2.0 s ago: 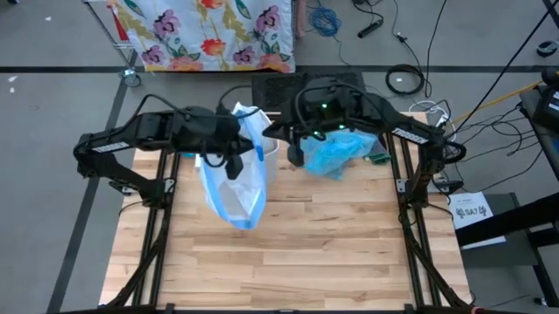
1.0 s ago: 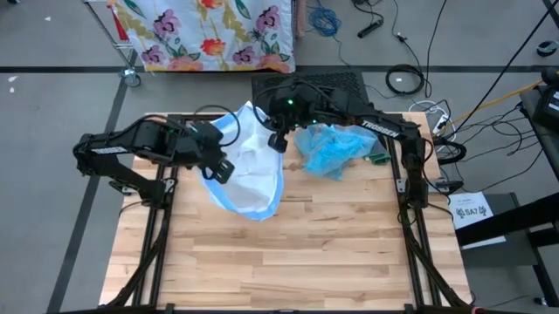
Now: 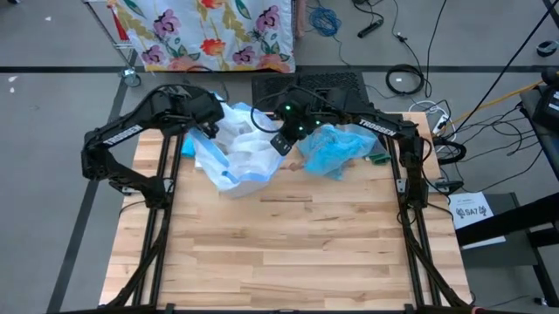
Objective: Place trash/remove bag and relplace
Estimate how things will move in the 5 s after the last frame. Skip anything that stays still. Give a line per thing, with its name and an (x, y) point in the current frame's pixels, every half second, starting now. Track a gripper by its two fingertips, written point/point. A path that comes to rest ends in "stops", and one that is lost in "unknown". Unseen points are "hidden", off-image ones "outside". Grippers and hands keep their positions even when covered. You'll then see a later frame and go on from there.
white trash bag with blue rim: (238, 150) (243, 151) (242, 150) (243, 151) (248, 148) stops
robot's left gripper: (194, 107)/(194, 107) (199, 120)/(199, 120) (196, 116)/(196, 116) (227, 132)/(227, 132) (232, 179)/(232, 179) (212, 172)/(212, 172) (203, 122)/(203, 122) (211, 106)/(211, 106) (209, 102)/(209, 102) (213, 98)/(216, 102) (221, 105)/(225, 110)
robot's right gripper: (280, 139)/(280, 139) (289, 143)/(289, 143) (296, 129)/(296, 129) (261, 127)/(261, 127) (269, 120)/(269, 120) (284, 134)/(284, 134) (284, 144)/(284, 144) (286, 125)/(286, 125) (288, 120)/(289, 119) stops

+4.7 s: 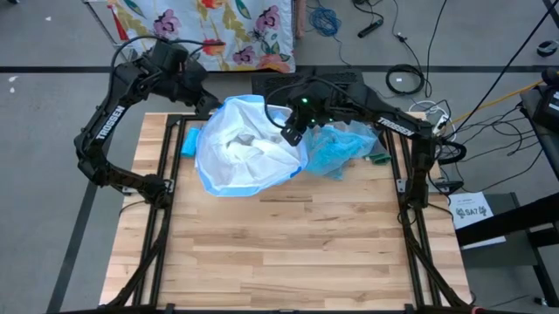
white trash bag with blue rim: (249, 146) (249, 146) (252, 142) (254, 139) (259, 139) stops
robot's left gripper: (215, 100)/(219, 104) (224, 107)/(228, 112) (220, 99)/(220, 100) (209, 88)/(209, 88) (204, 91)/(204, 91) (194, 94)/(195, 94) (193, 109)/(199, 112) (196, 132)/(203, 134) (215, 133)/(224, 135) (205, 127)/(215, 129) (215, 128)/(215, 128)
robot's right gripper: (286, 123)/(292, 116) (285, 120)/(291, 114) (293, 109)/(293, 109) (319, 106)/(319, 106) (320, 127)/(320, 127) (315, 114)/(317, 113) (317, 107)/(324, 102) (316, 107)/(323, 100) (320, 103)/(326, 96) (320, 101)/(326, 94) (316, 94)/(322, 87)

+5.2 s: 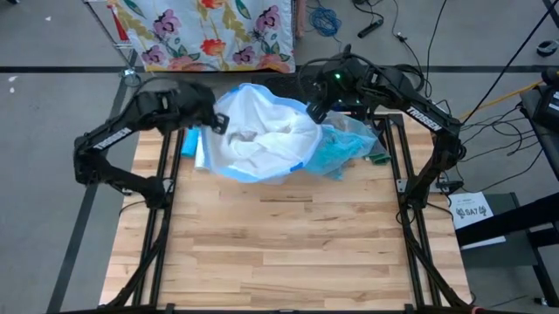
white trash bag with blue rim: (260, 135) (259, 126) (258, 126) (258, 126) (256, 126) (257, 127) (259, 128) (273, 136) (296, 160) stops
white plastic bin: (259, 147) (263, 147) (261, 147) (261, 147) (261, 147) (262, 147) (262, 147) (272, 152) (289, 167) stops
robot's left gripper: (213, 112)/(213, 112) (222, 102)/(222, 102) (214, 92)/(215, 93) (203, 92)/(205, 93) (192, 99)/(193, 100) (196, 115)/(196, 115) (211, 106)/(212, 106) (237, 112)/(237, 112) (254, 150)/(254, 150) (229, 140)/(230, 141) (227, 125)/(227, 125)
robot's right gripper: (312, 97)/(318, 90) (283, 111)/(288, 104) (280, 113)/(285, 107) (275, 106)/(280, 102) (243, 114)/(243, 114) (250, 124)/(250, 124) (254, 120)/(254, 120) (269, 116)/(269, 116) (288, 126)/(288, 126) (278, 147)/(278, 147) (280, 168)/(280, 168)

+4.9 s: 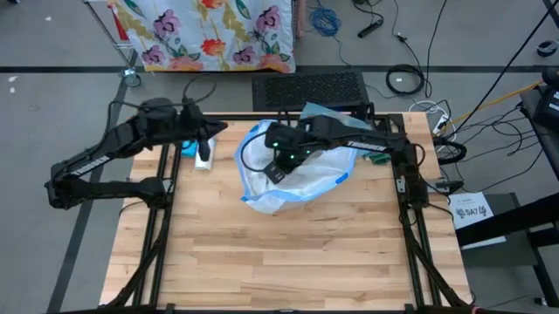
robot's left gripper: (226, 125)/(226, 126) (232, 135)/(232, 136) (259, 167)/(259, 167) (250, 204)/(250, 205) (250, 173)/(250, 173) (248, 174)/(248, 175) (249, 175)/(249, 175) (244, 173)/(245, 174) (246, 169)/(247, 169) stops
robot's right gripper: (279, 167)/(279, 167) (290, 168)/(290, 168) (290, 168)/(290, 168) (292, 165)/(292, 165) (292, 169)/(292, 169) (297, 158)/(297, 158) (301, 149)/(301, 149) (286, 140)/(286, 140) (270, 113)/(270, 113) (279, 72)/(279, 72) (309, 97)/(309, 97)

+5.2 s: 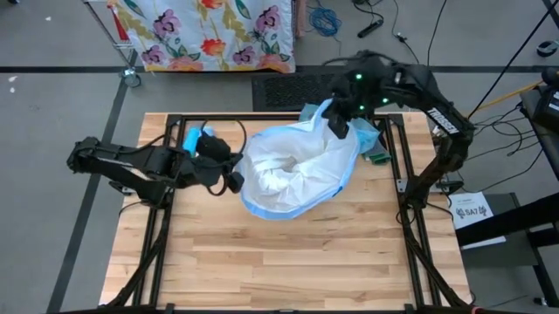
white trash bag with blue rim: (296, 166) (298, 162) (295, 168) (291, 174) (290, 174) (291, 176) (295, 181) stops
robot's left gripper: (243, 156)/(243, 156) (247, 140)/(247, 141) (245, 153)/(245, 153) (237, 156)/(237, 156) (237, 163)/(237, 164) (250, 193)/(250, 193) (253, 203)/(254, 203) (248, 185)/(249, 185) (242, 205)/(242, 206) (239, 212)/(239, 213) (234, 209)/(234, 209)
robot's right gripper: (321, 114)/(321, 114) (326, 106)/(326, 106) (325, 139)/(325, 139) (339, 129)/(339, 129) (344, 157)/(344, 157) (338, 186)/(338, 186) (344, 207)/(344, 207) (347, 197)/(347, 197) (356, 215)/(356, 215) (355, 217)/(355, 217) (351, 204)/(351, 204)

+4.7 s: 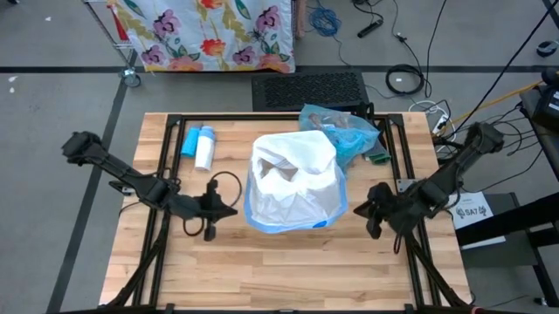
robot's left gripper: (238, 214)/(238, 214) (233, 205)/(233, 206) (230, 196)/(230, 196) (226, 185)/(226, 186) stops
robot's right gripper: (354, 212)/(354, 212) (348, 200)/(348, 200) (348, 195)/(348, 195) (356, 186)/(356, 186) (357, 189)/(357, 189) (357, 189)/(357, 189) (357, 189)/(357, 189) (355, 190)/(355, 190) stops

